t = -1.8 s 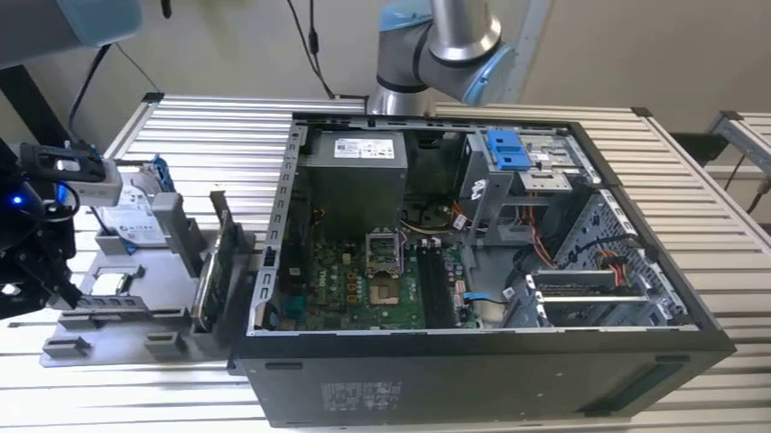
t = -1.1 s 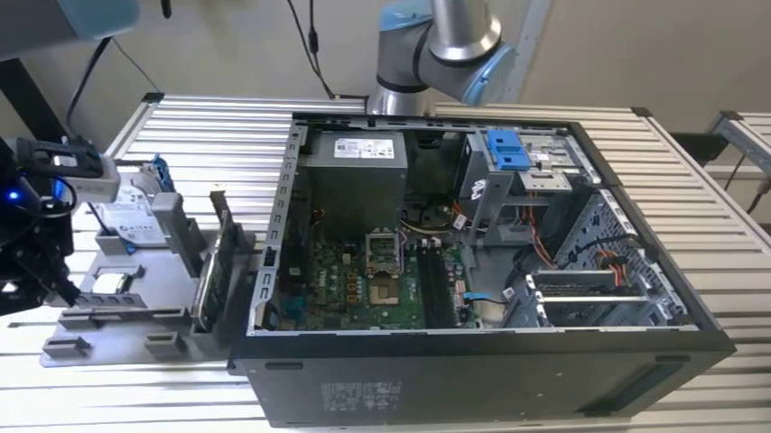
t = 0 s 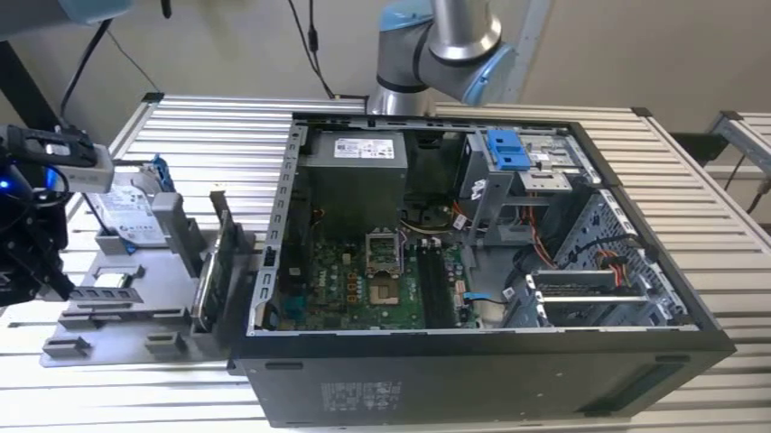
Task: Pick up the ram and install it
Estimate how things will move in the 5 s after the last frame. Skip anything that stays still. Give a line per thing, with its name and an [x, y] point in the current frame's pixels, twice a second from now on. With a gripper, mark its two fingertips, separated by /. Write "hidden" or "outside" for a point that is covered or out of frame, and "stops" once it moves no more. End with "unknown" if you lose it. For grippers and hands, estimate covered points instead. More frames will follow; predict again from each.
RAM stick: [73, 293] [70, 290] [68, 288] [65, 286] [62, 282] [60, 280] [57, 277] [54, 274] [50, 271] [46, 266] [41, 261]
gripper: [65, 295]/[63, 299] [63, 292]/[61, 296] [60, 290]/[58, 293] [57, 287]/[55, 290] [55, 284]/[53, 288] [52, 281]/[50, 285] [50, 279]/[48, 283] [48, 276]/[45, 280] [44, 272]/[41, 276] [39, 268]/[37, 271] [36, 265]/[34, 269]

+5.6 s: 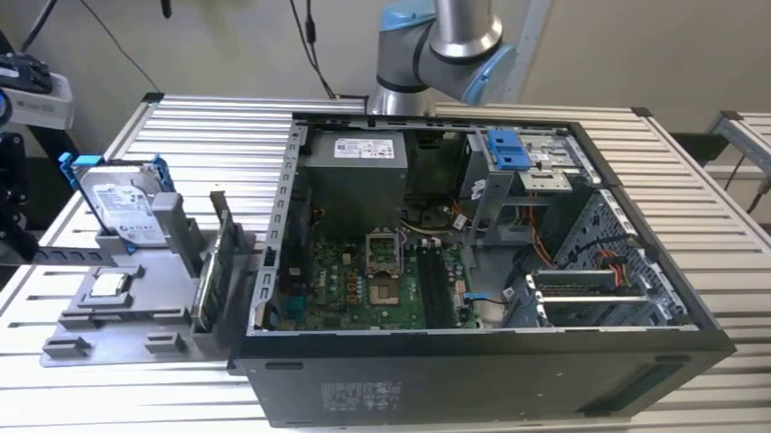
RAM stick: [35, 255] [24, 246] [15, 235] [11, 222] [7, 208] [2, 195] [2, 184] [1, 176] stops
gripper: [29, 257]/[26, 261] [20, 248]/[18, 252] [9, 237]/[7, 241] outside outside outside outside outside outside outside outside

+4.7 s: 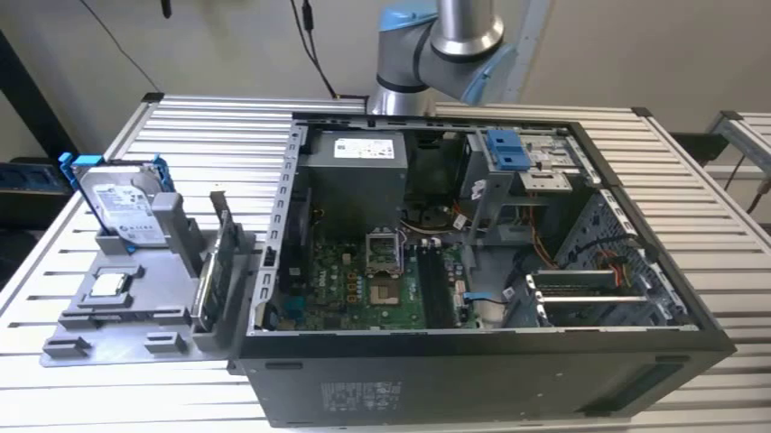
RAM stick: [1, 176] [2, 176] [4, 175] [7, 175] [10, 175] [14, 174] [24, 175] [36, 175] [47, 175] [59, 176] [70, 176]
gripper: outside outside outside outside outside [8, 179]/[4, 183] [18, 179]/[15, 183] [30, 179]/[27, 183] [44, 179]/[41, 183] [58, 179]/[55, 183] [72, 179]/[69, 183]

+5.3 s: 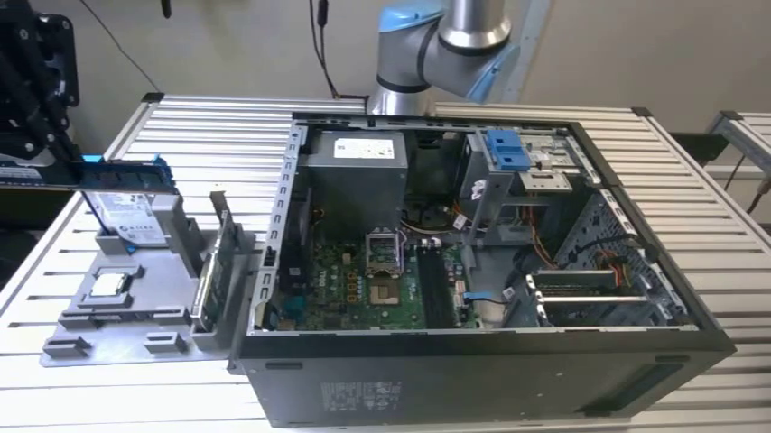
RAM stick: [77, 176] [87, 176] [97, 176] [106, 176] [119, 176] [130, 176] [140, 176] [149, 176] [165, 176] [181, 176] [198, 176]
gripper: [76, 179]/[73, 183] [86, 179]/[84, 183] [96, 179]/[94, 183] [108, 179]/[106, 183] [119, 179]/[117, 183] [131, 179]/[129, 183] [140, 179]/[138, 183] [150, 179]/[149, 183] [169, 179]/[167, 183] [187, 179]/[185, 183] [199, 179]/[197, 183]

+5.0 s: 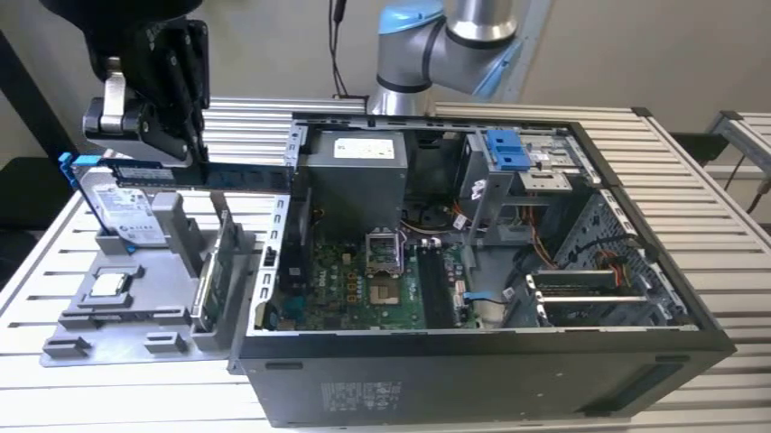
RAM stick: [198, 176] [210, 177] [223, 182] [237, 187] [253, 191] [271, 194] [290, 198] [308, 201] [329, 203] [350, 205] [371, 206]
gripper: [199, 179]/[197, 183] [209, 181]/[208, 184] [222, 184]/[221, 188] [236, 189]/[235, 193] [250, 193]/[249, 197] [267, 197]/[266, 200] [284, 200]/[284, 204] [303, 203]/[303, 206] [326, 205]/[326, 209] [346, 207]/[346, 211] [366, 209]/[366, 212]

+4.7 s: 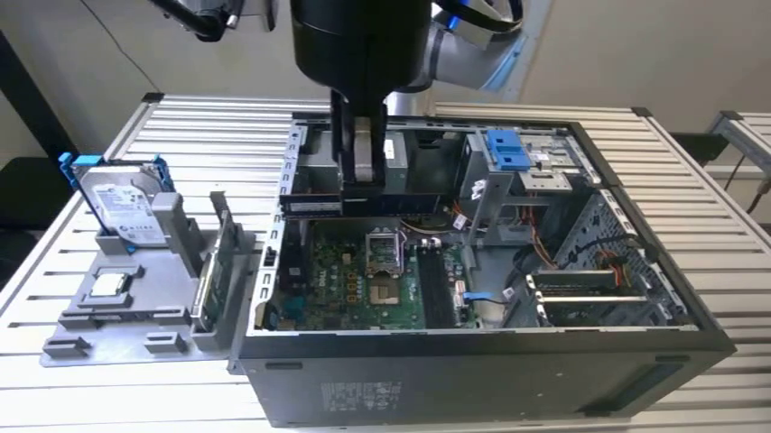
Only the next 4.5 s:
RAM stick: [359, 206] [378, 207] [394, 209] [409, 211] [429, 212] [450, 213] [467, 213] [471, 211] [474, 209] [474, 201]
gripper: [354, 208]/[354, 211] [372, 209]/[373, 213] [388, 211]/[389, 214] [402, 212]/[403, 216] [419, 213]/[420, 217] [442, 214]/[443, 217] [461, 213]/[462, 217] [472, 213]/[473, 216] [472, 212]/[473, 216] [469, 204]/[471, 207]

